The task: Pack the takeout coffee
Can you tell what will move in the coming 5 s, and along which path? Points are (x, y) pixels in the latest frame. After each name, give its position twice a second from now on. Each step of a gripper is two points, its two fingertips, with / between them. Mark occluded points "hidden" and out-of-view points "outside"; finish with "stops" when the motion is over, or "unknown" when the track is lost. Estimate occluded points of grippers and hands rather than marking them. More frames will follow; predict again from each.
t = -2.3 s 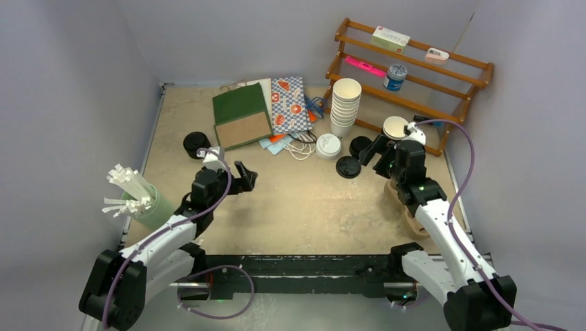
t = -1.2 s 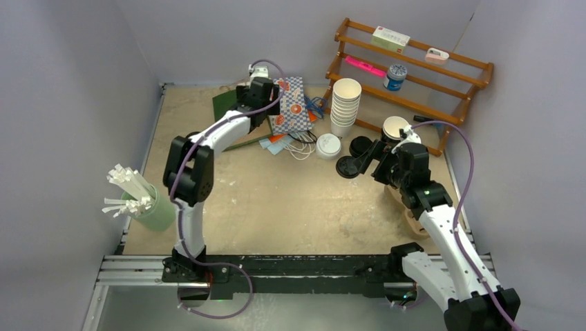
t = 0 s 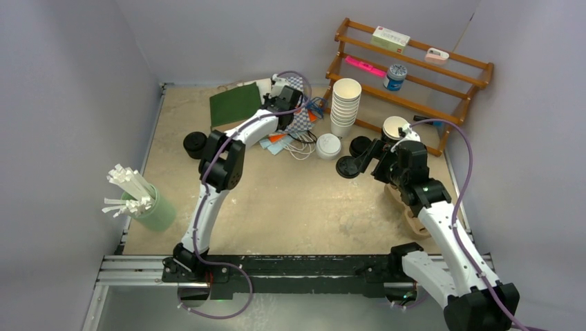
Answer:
green paper bag: (239, 115) (248, 123) (255, 130) (255, 131) (255, 130) (248, 131) stops
robot's left gripper: (263, 114)/(264, 114) (265, 105)/(266, 105) (250, 136)/(276, 137) (266, 126)/(290, 120) (268, 138)/(285, 137) (271, 139)/(273, 139) (266, 154)/(267, 154) (252, 162)/(269, 166) (259, 150)/(279, 157) (254, 145)/(268, 150) (253, 147)/(254, 147)
robot's right gripper: (355, 161)/(377, 169) (353, 161)/(374, 169) (343, 162)/(360, 167) (343, 161)/(361, 165) (343, 160)/(361, 164) (344, 160)/(362, 164) (340, 160)/(355, 164) (332, 160)/(347, 163) (337, 157)/(353, 160) stops

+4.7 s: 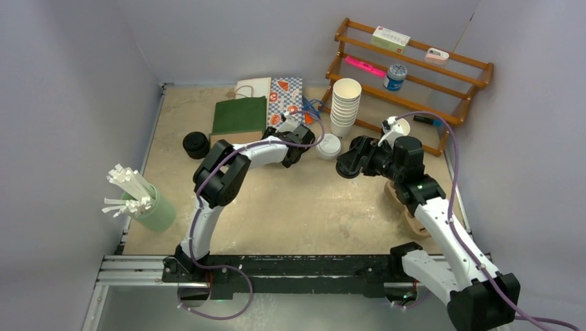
green paper bag: (238, 129) (250, 132) (263, 139) (267, 149) (266, 150) (266, 150) (277, 160) (289, 170) (289, 172) (287, 173) (274, 183)
robot's left gripper: (255, 146)/(262, 149) (258, 151)/(259, 151) (253, 168)/(254, 168) (258, 179)/(259, 179) (257, 180)/(258, 181) (239, 179)/(265, 184) (242, 158)/(269, 158) (253, 134)/(266, 125) (264, 129)/(273, 121) (265, 123)/(266, 122) (262, 133)/(263, 133)
robot's right gripper: (339, 157)/(355, 160) (336, 157)/(352, 161) (323, 140)/(339, 144) (289, 137)/(310, 144) (287, 133)/(295, 137) (280, 121)/(280, 121) (292, 152)/(292, 152) (298, 151)/(298, 151) (298, 152)/(298, 152) (289, 163)/(305, 148) (294, 148)/(309, 139)

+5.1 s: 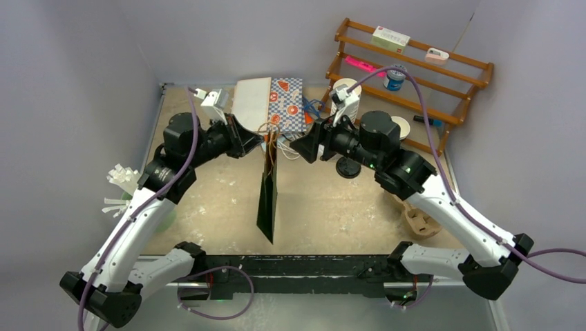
green paper bag: (268, 187) (272, 191) (277, 194) (278, 193) (278, 189) (279, 190) (284, 182) (294, 183) (309, 194) stops
robot's left gripper: (262, 137)/(263, 137) (263, 150)/(264, 151) (277, 160)/(278, 160) (277, 159)/(278, 159) (274, 157)/(274, 158) (274, 158)/(275, 159) (254, 146)/(255, 147) (245, 150)/(263, 154) (255, 186)/(276, 189) (276, 194)/(284, 196) (279, 198)/(284, 199)
robot's right gripper: (291, 143)/(305, 135) (278, 159)/(293, 149) (277, 179)/(296, 168) (289, 174)/(307, 168) (294, 179)/(311, 174) (285, 173)/(298, 170) (309, 171)/(309, 171) (325, 176)/(325, 176) (330, 179)/(330, 179) (325, 179)/(325, 179) (324, 179)/(324, 179)

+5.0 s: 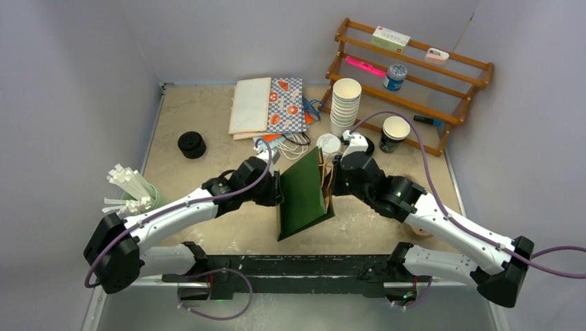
green paper bag: (306, 194) (301, 191) (297, 188) (303, 179) (308, 173) (310, 173) (310, 173) (292, 177) (274, 181) (251, 170) (240, 159)
robot's left gripper: (280, 198)/(283, 198) (267, 196)/(268, 196) (261, 203)/(262, 203) (246, 199)/(257, 196) (248, 160)/(266, 159) (289, 160)/(314, 162) (280, 155)/(302, 155) (266, 139)/(268, 139) (259, 134)/(260, 134) (241, 122)/(242, 122) (221, 115)/(222, 114)
robot's right gripper: (324, 179)/(324, 179) (334, 178)/(334, 178) (339, 171)/(339, 171) (330, 156)/(330, 156) (324, 149)/(324, 149) (325, 148)/(325, 148) (326, 147)/(326, 147) (334, 146)/(336, 146) (310, 148)/(337, 143) (326, 144)/(355, 145) (338, 166)/(367, 166)

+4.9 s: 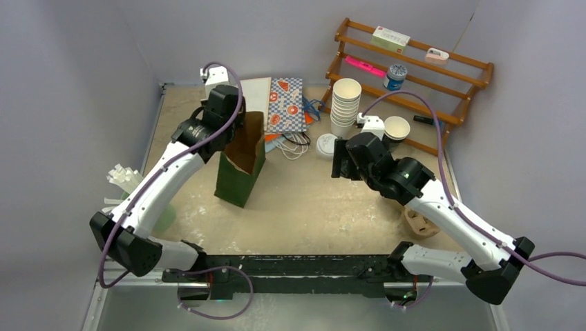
green paper bag: (241, 159) (234, 159) (233, 159) (233, 158) (232, 157) stops
brown pulp cup carrier: (411, 208) (411, 208) (411, 208) (410, 205) (401, 198) (389, 189) (384, 185) (384, 186) (373, 193) stops
robot's left gripper: (226, 115)/(227, 115) (192, 110)/(221, 103) (275, 112)/(301, 119) (295, 130)/(318, 141) (296, 133)/(319, 144) (314, 139)/(334, 152) (325, 147)/(343, 159) (325, 147)/(344, 158) (325, 164)/(340, 175) (318, 172)/(327, 177) (314, 167)/(323, 172)
robot's right gripper: (335, 164)/(365, 164) (376, 168)/(403, 179) (399, 181)/(415, 200) (405, 189)/(417, 205) (399, 188)/(406, 195) (375, 180)/(388, 188) (374, 183)/(387, 193) (379, 184)/(391, 193) (356, 185)/(375, 191) (351, 174)/(362, 176) (335, 179)/(347, 180)

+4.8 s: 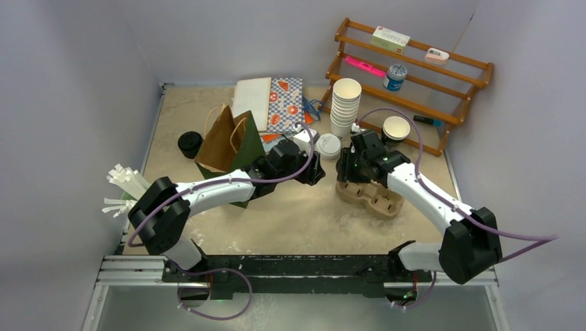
robot's left gripper: (315, 168)/(324, 173) (312, 167)/(321, 171) (313, 171)/(322, 175) (321, 177)/(330, 182) (321, 186)/(330, 189) (325, 184)/(334, 188) (327, 182)/(334, 184) (332, 181)/(338, 182) (334, 182)/(340, 183) (331, 184)/(338, 185) (324, 185)/(332, 186)
robot's right gripper: (338, 178)/(350, 179) (334, 183)/(341, 183) (338, 183)/(339, 183) (341, 180)/(342, 180) (341, 186)/(341, 186) (341, 186)/(341, 186) (341, 186)/(341, 186) (341, 186)/(342, 186) (342, 186)/(342, 186) stops

